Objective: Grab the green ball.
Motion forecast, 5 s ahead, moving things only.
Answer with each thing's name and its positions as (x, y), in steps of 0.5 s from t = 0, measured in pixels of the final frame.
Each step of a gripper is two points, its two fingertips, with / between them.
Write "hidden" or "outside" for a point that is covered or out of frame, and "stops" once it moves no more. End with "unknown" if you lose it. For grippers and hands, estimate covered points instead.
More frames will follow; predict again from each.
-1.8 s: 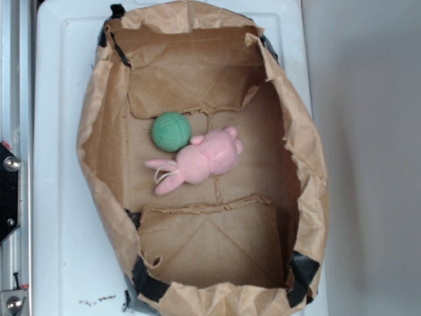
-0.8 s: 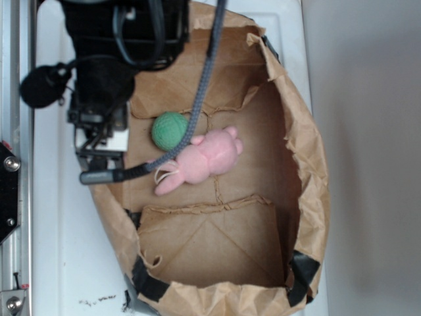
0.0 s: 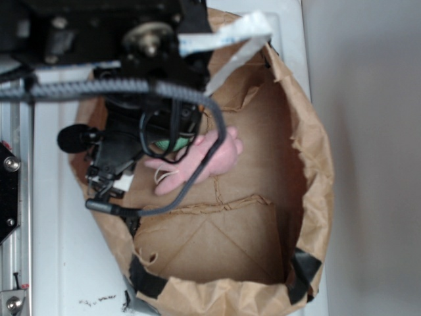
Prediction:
robot's right gripper: (164, 109)/(138, 180) (164, 108)/(135, 176) (164, 108)/(135, 176) (208, 116)/(177, 177) (212, 112)/(174, 165) (210, 106)/(171, 156) (194, 124)/(155, 173) (151, 154)/(112, 202) (143, 154)/(106, 202) (144, 153)/(107, 202) (190, 140)/(156, 191)

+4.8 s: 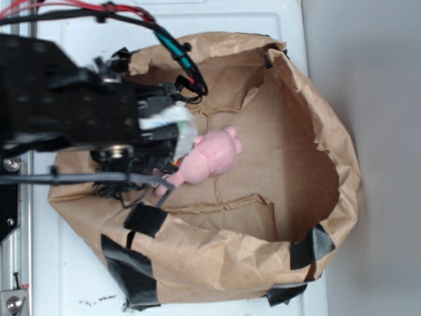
pink plush bunny: (199, 159) (201, 163) (201, 163) (199, 165) (199, 165) (199, 165) (199, 165) (198, 165) (191, 170) (188, 172) (187, 174)
robot's right gripper: (173, 143)/(138, 191) (193, 146)/(158, 200) (197, 140)/(160, 196) (211, 132)/(178, 188) (221, 130)/(191, 188) (199, 131)/(165, 185) (200, 127)/(167, 179) (200, 133)/(168, 183) (181, 137)/(147, 184) (177, 143)/(144, 187) (167, 146)/(144, 181)

